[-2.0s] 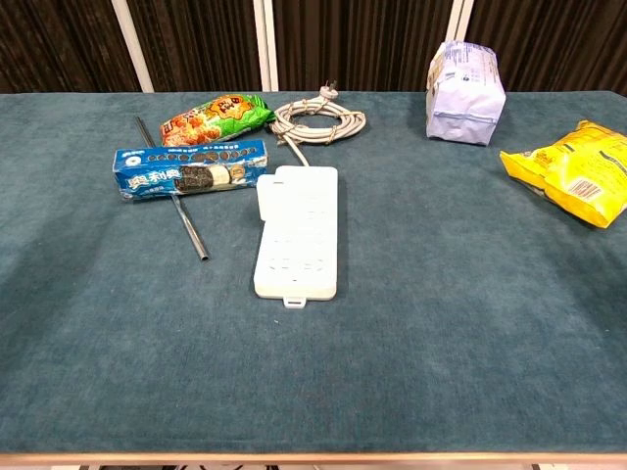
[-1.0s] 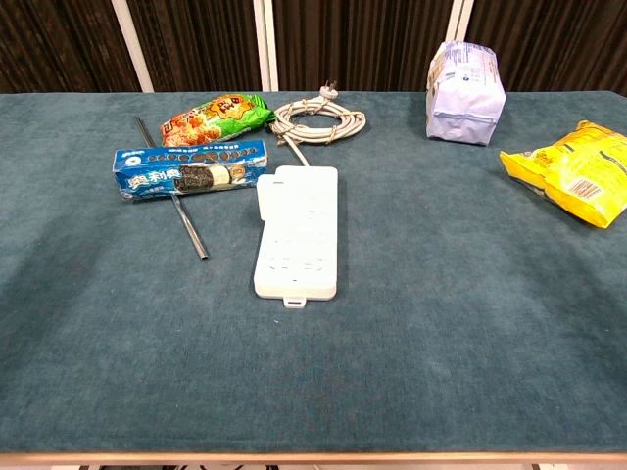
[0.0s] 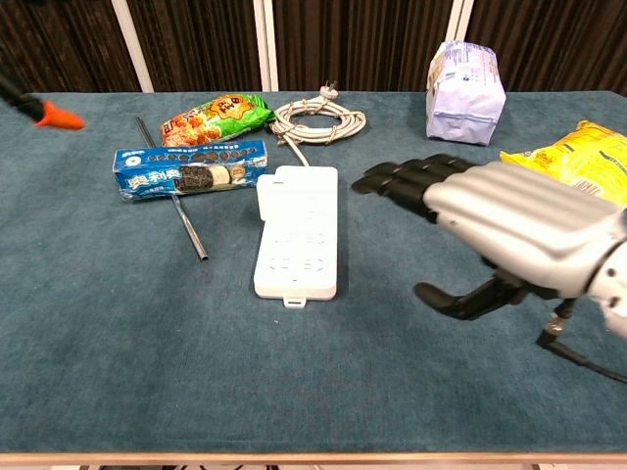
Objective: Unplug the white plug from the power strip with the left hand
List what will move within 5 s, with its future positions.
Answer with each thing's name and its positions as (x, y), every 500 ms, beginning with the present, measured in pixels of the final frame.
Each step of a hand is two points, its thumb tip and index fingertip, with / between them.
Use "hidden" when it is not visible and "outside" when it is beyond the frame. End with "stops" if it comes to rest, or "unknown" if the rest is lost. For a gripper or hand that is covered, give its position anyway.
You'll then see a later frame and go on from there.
left robot hand: (81, 123)/(73, 0) (198, 124)/(229, 23) (239, 154)/(274, 62) (266, 181)/(305, 95) (282, 203)/(316, 136) (289, 213)/(314, 159) (288, 220)/(310, 173) (287, 226)/(305, 189) (288, 227)/(302, 198) (285, 226)/(298, 199) (276, 225)/(291, 194)
right robot hand: (417, 289)/(354, 187) (342, 319)/(284, 227) (310, 336)/(258, 251) (310, 346)/(260, 266) (310, 346)/(261, 271) (312, 336)/(262, 274) (312, 331)/(261, 274) stops

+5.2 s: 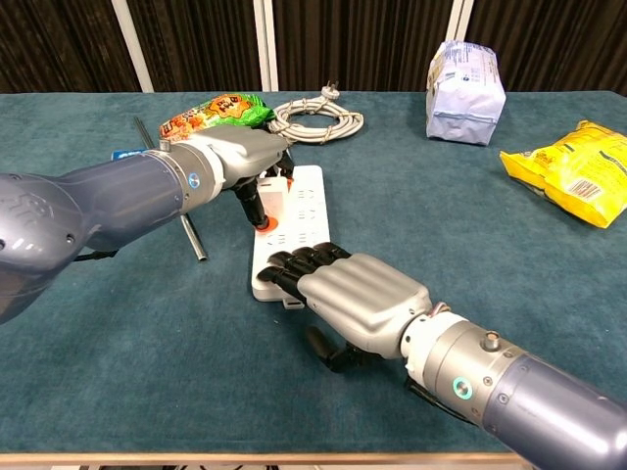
white plug adapter: (268, 201) (269, 198) (280, 188) (285, 190) (288, 192) (282, 191) (297, 191) (267, 190) (278, 186) (284, 188) (287, 184)
white power strip: (291, 235) (291, 233) (298, 225) (299, 227) (299, 229) (297, 230) (304, 230) (286, 228) (288, 224) (291, 226) (292, 229)
left robot hand: (271, 225)/(288, 192) (269, 222)/(280, 184) (278, 212)/(290, 175) (282, 213)/(295, 177) (285, 213)/(299, 178) (281, 213)/(292, 177) (294, 212)/(309, 176) (268, 210)/(280, 174) (277, 206)/(290, 170) (283, 208)/(297, 172) (288, 204)/(300, 168)
right robot hand: (310, 331)/(259, 276) (311, 331)/(260, 275) (313, 329)/(263, 272) (312, 331)/(262, 273) (310, 333)/(261, 274) (310, 335)/(260, 276) (308, 338)/(261, 278) (304, 345)/(255, 289) stops

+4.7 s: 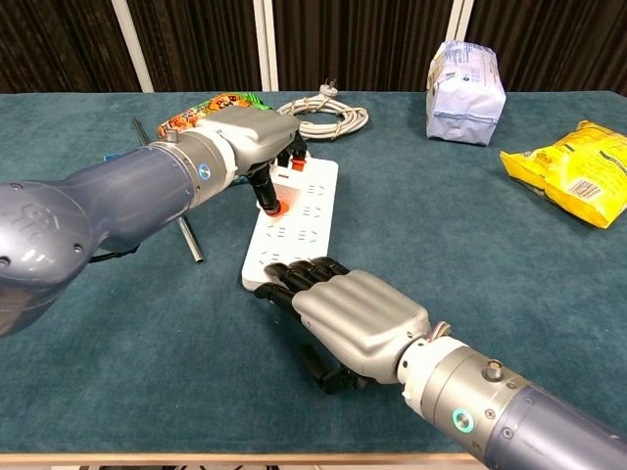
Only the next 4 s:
white plug adapter: (282, 189) (291, 180) (292, 162) (281, 129) (236, 157) (200, 203) (180, 237) stops
left robot hand: (282, 210)/(296, 173) (292, 201)/(303, 164) (293, 180)/(303, 145) (285, 148)/(291, 109) (240, 176)/(250, 136) (192, 199)/(213, 140) (140, 197)/(169, 106) outside outside
right robot hand: (305, 348)/(255, 292) (303, 349)/(253, 292) (300, 344)/(251, 287) (300, 310)/(253, 249) (347, 238)/(301, 177) (392, 204)/(348, 131) (467, 193)/(427, 101) outside outside

